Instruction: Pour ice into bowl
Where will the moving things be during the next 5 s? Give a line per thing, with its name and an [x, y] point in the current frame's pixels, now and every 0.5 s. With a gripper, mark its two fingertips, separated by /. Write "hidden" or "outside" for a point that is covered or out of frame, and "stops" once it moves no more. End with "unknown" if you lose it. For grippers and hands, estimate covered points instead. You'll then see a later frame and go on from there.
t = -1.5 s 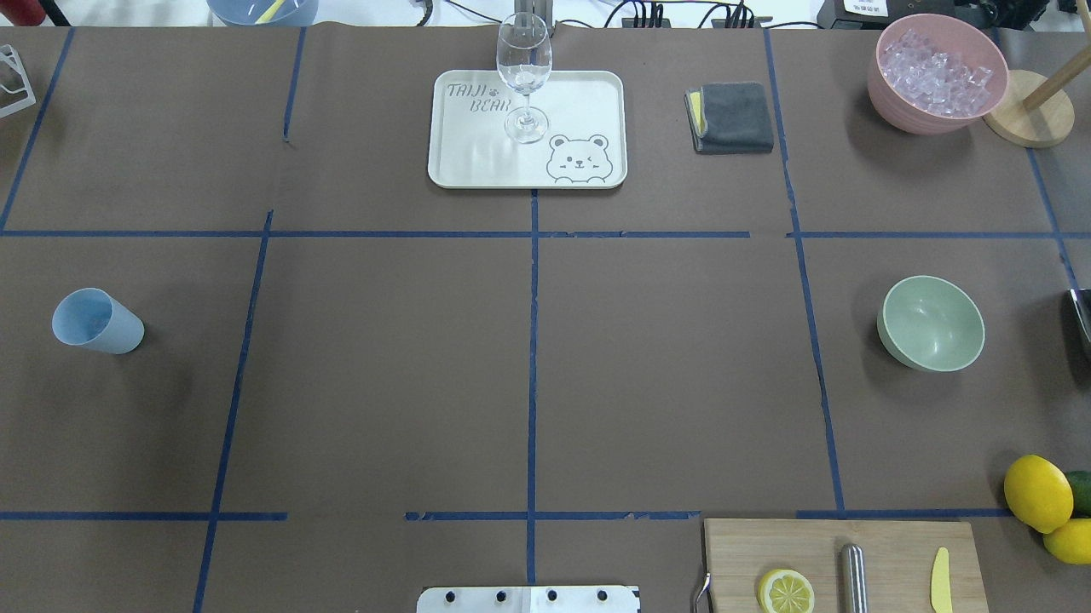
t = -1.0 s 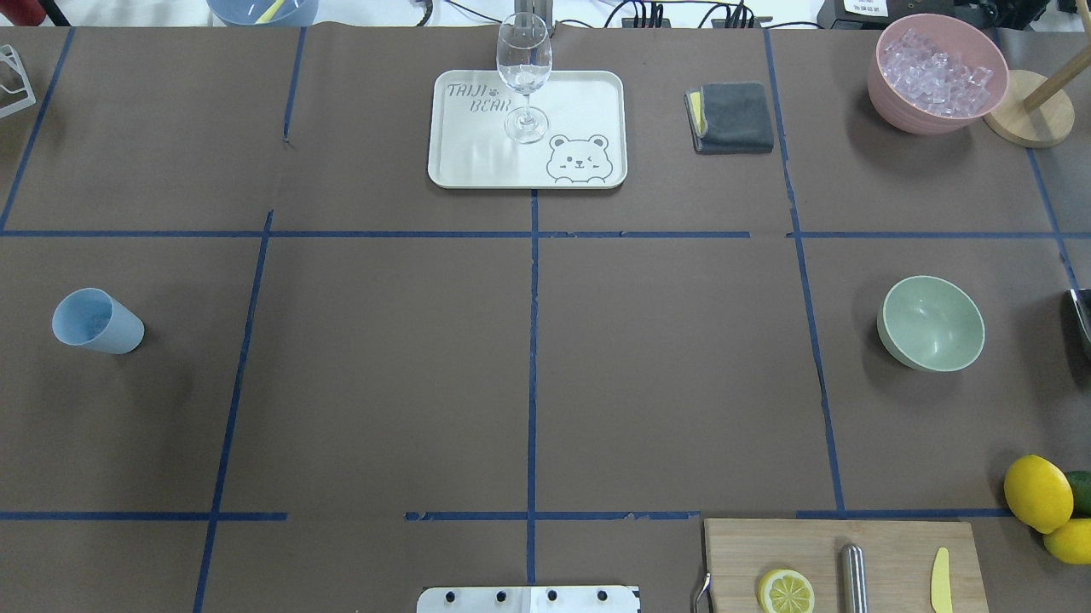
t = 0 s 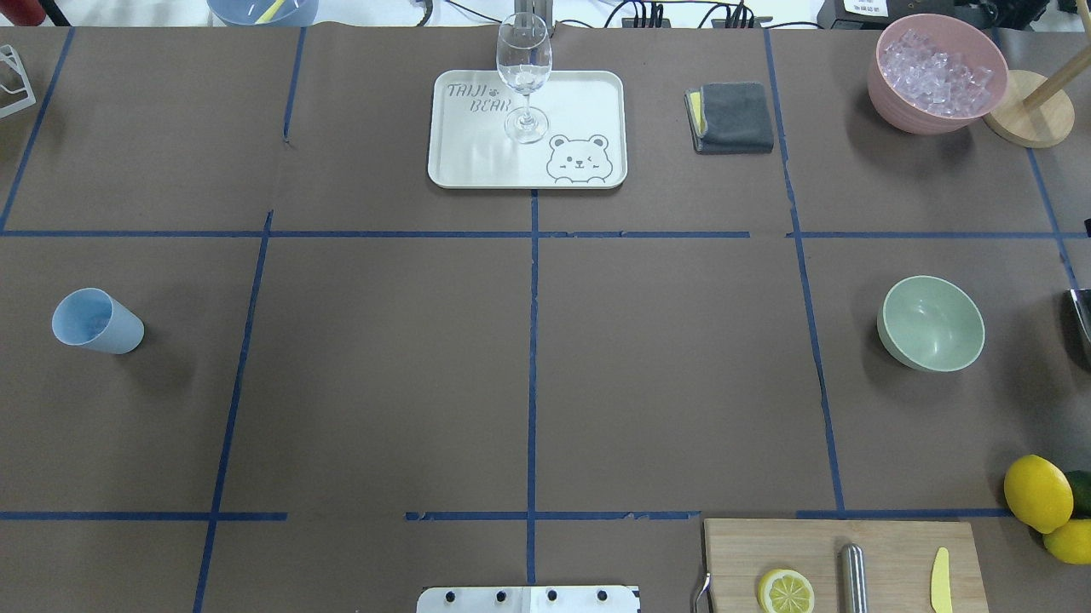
green bowl: [931, 324] [931, 324] [931, 324] [931, 324] [910, 321] [855, 282] [735, 248] [595, 258] [457, 276] [407, 282] [385, 307]
robot's left gripper: outside outside outside/[26, 234] [10, 250]/[76, 256] outside/[52, 281] outside/[61, 325] [53, 379]/[118, 376] [58, 370]/[121, 367] [66, 359]/[129, 357] [75, 352]/[138, 350] [85, 351]/[147, 349]
robot's right gripper: outside [977, 276]/[1033, 281] [940, 314]/[996, 318] [949, 335]/[975, 336] [945, 330]/[947, 330] [889, 297]/[891, 298] [766, 254]/[769, 255] [634, 288]/[637, 289] [508, 302]/[511, 303] [451, 296]/[454, 297] [434, 321]/[437, 322]

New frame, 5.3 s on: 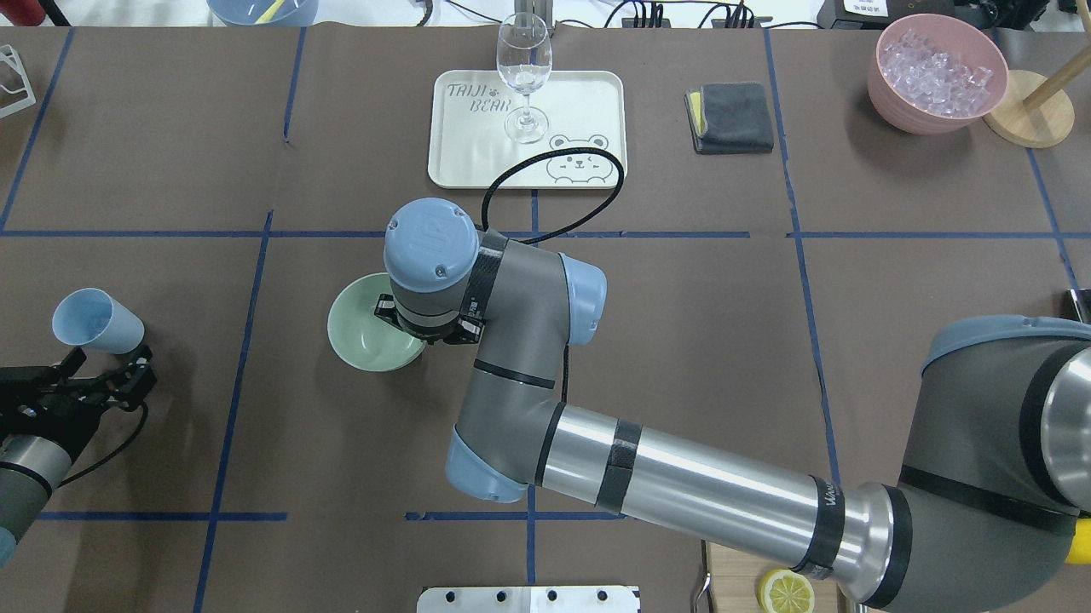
light blue cup: [97, 322] [97, 322] [97, 322] [97, 319] [98, 309] [108, 287] [148, 264] [189, 244] [214, 237] [231, 246] [241, 256]
robot's left gripper: [85, 352]/[147, 349] [84, 352]/[146, 350] [73, 340]/[135, 338] [78, 319]/[141, 316] [78, 310]/[139, 306] [97, 283]/[145, 283] [133, 258]/[182, 265] [189, 234]/[238, 244] [194, 224]/[246, 233] [212, 223]/[267, 239] [214, 230]/[264, 254]
robot's right gripper: [427, 336]/[430, 337] [421, 348]/[426, 349] [392, 341]/[446, 356] [384, 332]/[448, 350] [427, 287]/[491, 307] [516, 264]/[581, 283] [561, 254]/[626, 275] [608, 256]/[674, 279] [630, 264]/[696, 286] [635, 267]/[701, 288] [642, 270]/[707, 291]

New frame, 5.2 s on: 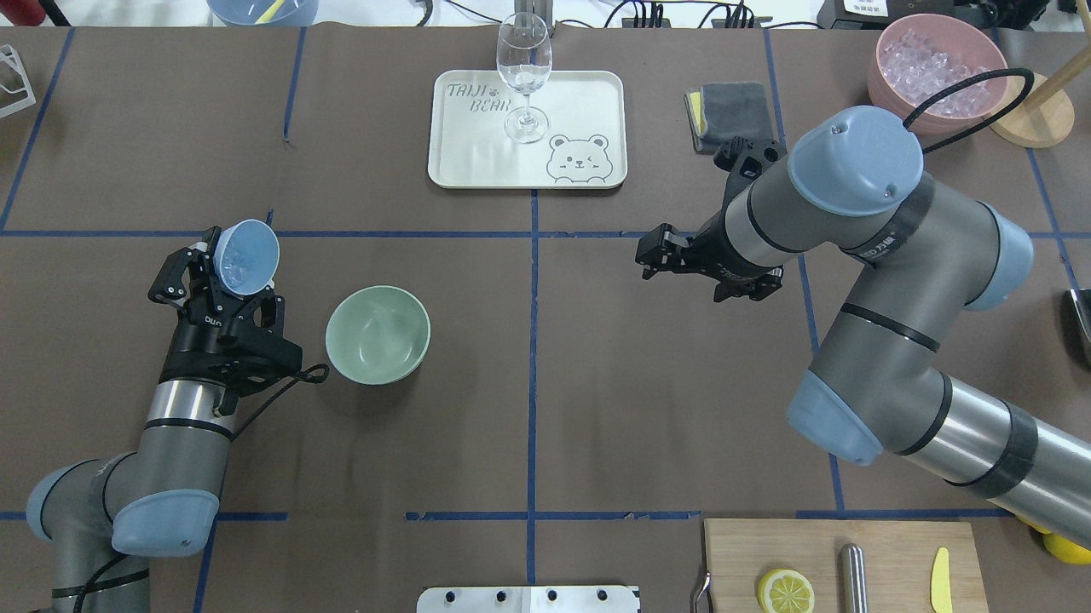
light blue cup: [242, 259] [253, 266] [256, 269] [258, 270] [260, 272] [264, 273] [269, 278] [275, 287] [282, 296] [246, 305] [201, 321]
clear ice cubes: [240, 262] hidden hidden hidden [382, 337] stops
robot's left gripper: [216, 231]/[262, 256] [236, 234]/[269, 262] [270, 240]/[287, 267] [276, 241]/[279, 266] [272, 243]/[267, 265] [274, 245]/[269, 267] [276, 247]/[278, 270] [296, 259]/[296, 283] [308, 268]/[304, 293] [260, 272]/[262, 301] [191, 289]/[215, 323]

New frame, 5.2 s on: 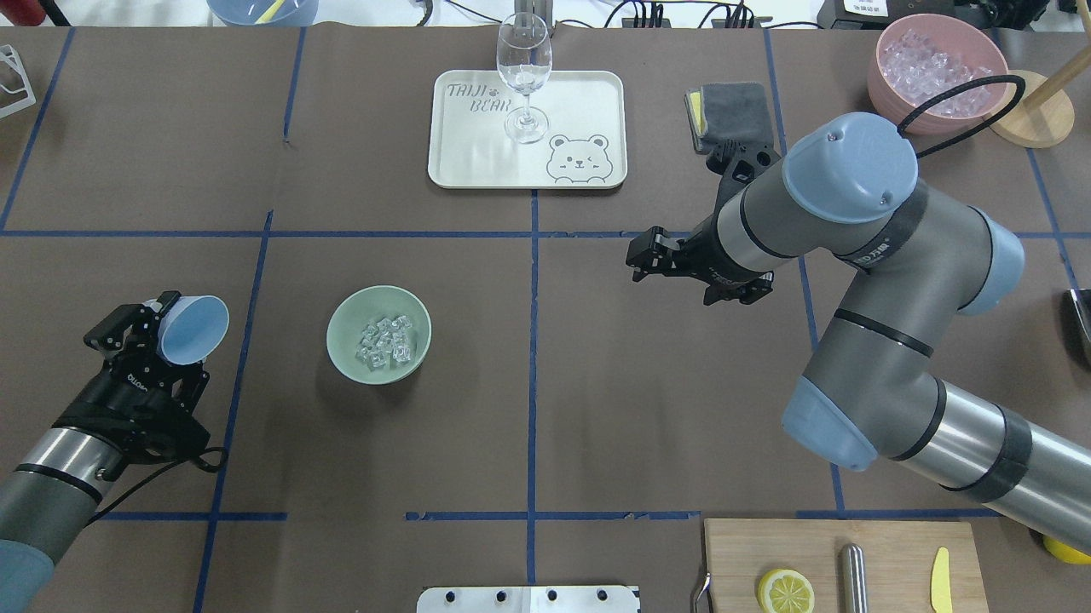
green bowl: [378, 334] [378, 334] [378, 334] [378, 334] [378, 334] [378, 334] [378, 334] [378, 334] [374, 330] [363, 322] [353, 314]
light blue cup: [188, 327] [154, 332] [132, 323] [112, 314] [93, 304] [82, 301] [86, 313] [94, 324] stops
clear ice cubes: [385, 341] [385, 341] [385, 341] [385, 341] [385, 341] [385, 341] [385, 341] [385, 341] [381, 338] [371, 332] [361, 325]
robot's left gripper: [175, 295]/[206, 329] [140, 306]/[187, 335] [119, 314]/[169, 331] [89, 294]/[139, 302] [82, 297]/[129, 299] [71, 295]/[118, 296] [56, 297]/[121, 299] [52, 297]/[120, 299] [51, 292]/[119, 296] [44, 270]/[114, 277] [28, 242]/[102, 252]
robot's right gripper: [637, 276]/[701, 297] [611, 291]/[676, 313] [565, 313]/[631, 336] [512, 341]/[578, 364] [473, 371]/[539, 394] [429, 366]/[495, 388] [402, 340]/[467, 362] [384, 326]/[448, 347] [389, 326]/[448, 346] [406, 336]/[440, 347] [409, 336]/[412, 337]

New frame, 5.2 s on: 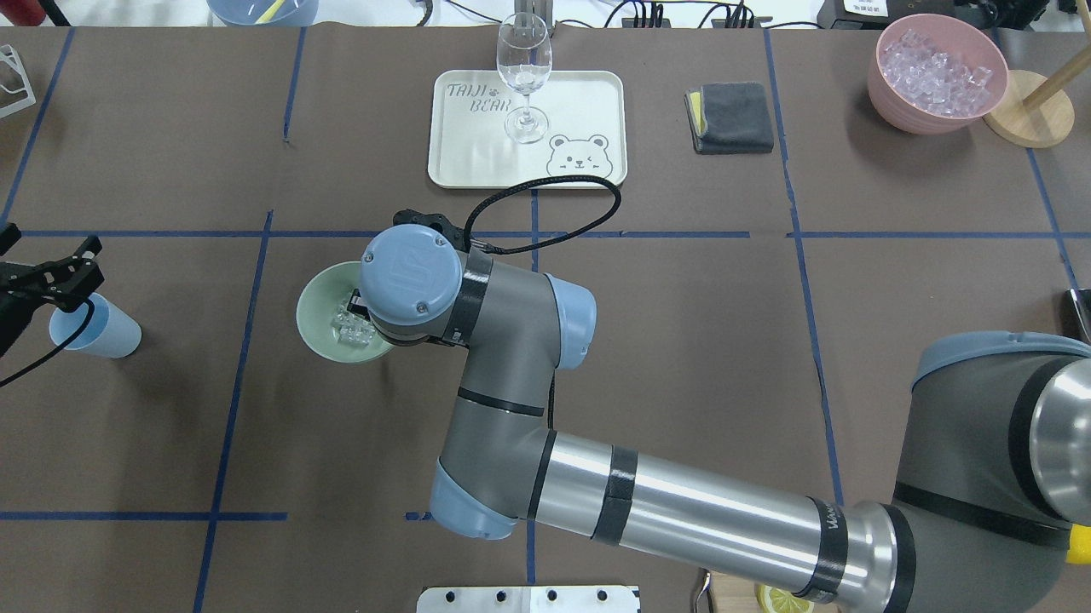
green bowl: [349, 312] [406, 281] [530, 252] [660, 246] [819, 274] [908, 310] [934, 322] stops
clear ice cubes: [358, 324] [410, 291] [526, 264] [649, 259] [800, 286] [885, 321] [912, 331] stops
robot's left gripper: [19, 228]/[94, 240] outside/[58, 196] outside/[39, 153] outside outside outside outside outside outside outside outside
robot's right gripper: [402, 329]/[405, 330] [445, 302]/[449, 303] [577, 268]/[580, 269] [701, 249]/[704, 250] [856, 279]/[859, 279] [956, 319]/[958, 319] [967, 326]/[978, 327] [991, 295]/[1048, 303] [1076, 261]/outside outside outside

